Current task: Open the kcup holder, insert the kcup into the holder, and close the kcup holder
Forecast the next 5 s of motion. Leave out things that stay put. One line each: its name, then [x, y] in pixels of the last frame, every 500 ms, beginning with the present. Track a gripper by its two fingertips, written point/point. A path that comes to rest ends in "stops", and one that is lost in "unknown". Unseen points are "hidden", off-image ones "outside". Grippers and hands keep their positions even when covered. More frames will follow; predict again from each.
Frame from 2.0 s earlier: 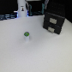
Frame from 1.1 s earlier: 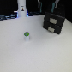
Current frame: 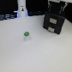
black k-cup holder drawer with silver handle: [54, 19] [54, 19] [54, 19] [54, 19] [54, 19] [54, 19] [54, 19] [54, 20] [54, 21] [53, 22] [53, 24]
robot gripper with teal fingertips: [50, 12]/[60, 14] [50, 15]/[60, 18] [50, 19]/[59, 22] [49, 21]/[58, 24] [49, 21]/[57, 25] [50, 22]/[57, 24] [50, 22]/[57, 24] [49, 22]/[56, 25] [49, 24]/[56, 26] [48, 26]/[55, 29] [47, 29]/[55, 32]

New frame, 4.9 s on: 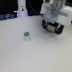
black k-cup holder drawer with silver handle: [53, 24] [53, 25] [52, 27] [52, 28] stops
robot gripper with teal fingertips: [47, 29]/[55, 31] [46, 31]/[54, 35] [45, 34]/[54, 39] [43, 33]/[54, 40] [41, 31]/[51, 39] [39, 27]/[45, 39] [34, 28]/[38, 40] [30, 31]/[32, 43] [26, 34]/[27, 46] [27, 33]/[28, 46] [29, 31]/[31, 43]

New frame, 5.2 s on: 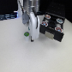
white k-cup with green lid: [27, 36] [27, 36] [27, 36] [27, 36] [27, 36] [27, 36] hidden hidden [28, 35] [33, 28] [38, 22]
robot gripper with teal fingertips: [29, 30]/[32, 42] [29, 28]/[32, 39] [28, 29]/[30, 39] [28, 30]/[29, 41] [28, 30]/[29, 40] [27, 30]/[28, 40] [27, 33]/[27, 43] [27, 35]/[27, 40] [28, 34]/[29, 38] [32, 27]/[35, 31] [37, 20]/[40, 23]

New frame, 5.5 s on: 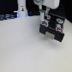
white k-cup with green lid: [43, 16] [46, 16] [49, 17] [50, 17] [52, 18] [52, 18] [53, 19] [53, 19] [53, 18] [53, 20] [53, 21]
robot gripper with teal fingertips: [41, 14]/[45, 16] [44, 15]/[48, 17] [46, 16]/[52, 18] [48, 17]/[53, 18] [49, 17]/[55, 19] [50, 18]/[55, 19] [50, 18]/[55, 20] [50, 18]/[56, 20] [50, 18]/[56, 19] [50, 20]/[56, 21] [50, 21]/[56, 23]

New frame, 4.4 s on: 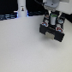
white k-cup with green lid: [53, 20] [53, 21] [53, 22] [52, 24] [52, 24] [52, 24] [52, 24] [52, 24] hidden hidden hidden
black k-cup holder drawer with silver handle: [52, 28] [52, 28] [52, 28] [52, 28] [52, 28] [52, 28] [52, 28] [52, 28] [52, 27] [53, 26] [53, 25]
robot gripper with teal fingertips: [50, 19]/[56, 21] [50, 21]/[56, 23] [49, 22]/[57, 23] [49, 20]/[60, 23] [48, 19]/[60, 20] [43, 21]/[56, 23] [40, 25]/[53, 29] [41, 33]/[54, 36] [43, 37]/[55, 38] [46, 37]/[57, 37] [48, 34]/[58, 34]

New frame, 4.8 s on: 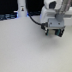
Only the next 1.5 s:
black k-cup holder drawer with silver handle: [53, 25] [53, 23] [54, 21] [54, 19]
robot gripper with teal fingertips: [47, 35]/[58, 35] [49, 32]/[58, 31] [50, 27]/[58, 27] [52, 25]/[59, 24]

